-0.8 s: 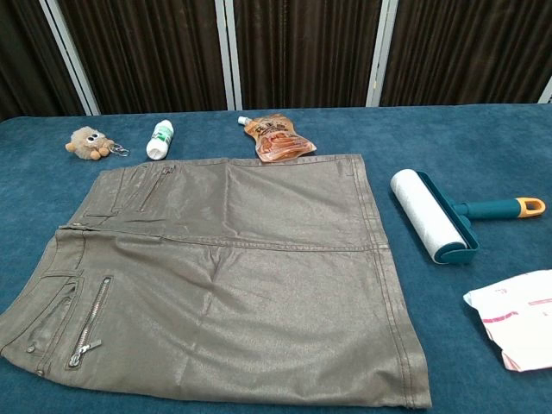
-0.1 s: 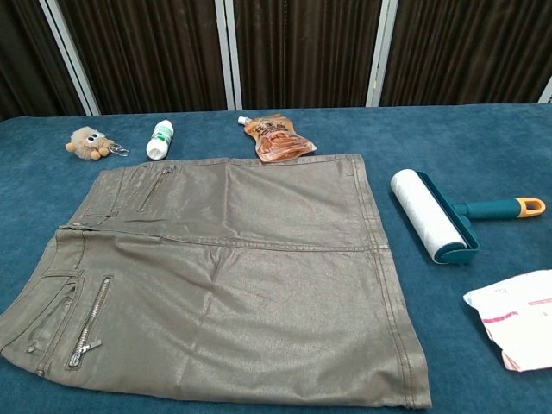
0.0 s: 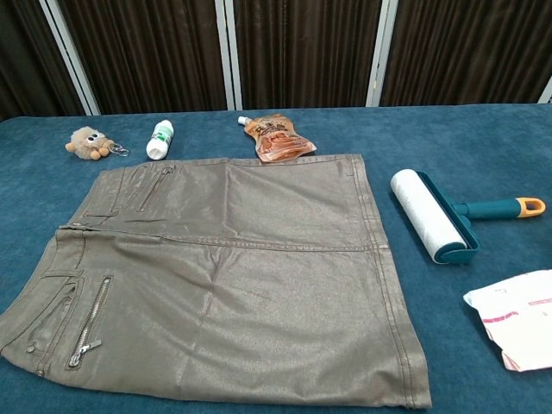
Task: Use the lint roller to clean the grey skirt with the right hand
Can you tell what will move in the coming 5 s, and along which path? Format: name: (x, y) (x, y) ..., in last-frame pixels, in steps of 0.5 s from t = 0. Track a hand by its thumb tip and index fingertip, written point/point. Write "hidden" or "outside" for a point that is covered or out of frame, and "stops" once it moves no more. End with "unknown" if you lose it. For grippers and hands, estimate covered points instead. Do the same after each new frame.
teal lint roller with white roll: (448, 215) (448, 215) (448, 215) (447, 212) (435, 195) (377, 177) (257, 242) (262, 259) (302, 239) (314, 237) (244, 281)
right robot hand: outside (530, 218)/(485, 162) (509, 221)/(466, 179) (494, 214)/(462, 188) (477, 188)/(460, 176) (421, 162)/(404, 151) (307, 201)/(284, 190) (304, 214)/(284, 207) (345, 200)/(324, 193) (358, 199)/(337, 192) (290, 234)/(268, 227)

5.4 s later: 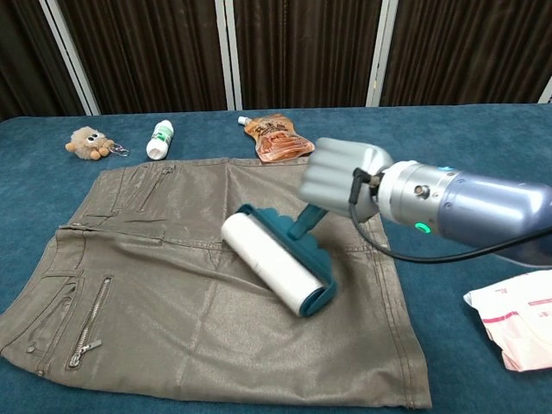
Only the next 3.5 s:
teal lint roller with white roll: (286, 249) (364, 213) (290, 259) (279, 268) (361, 226) (398, 219) (435, 211) (457, 206)
right robot hand: (329, 208)/(309, 202) (408, 180)/(387, 173) (337, 219)/(316, 212) (327, 227)/(305, 219) (392, 195)/(371, 187) outside outside outside

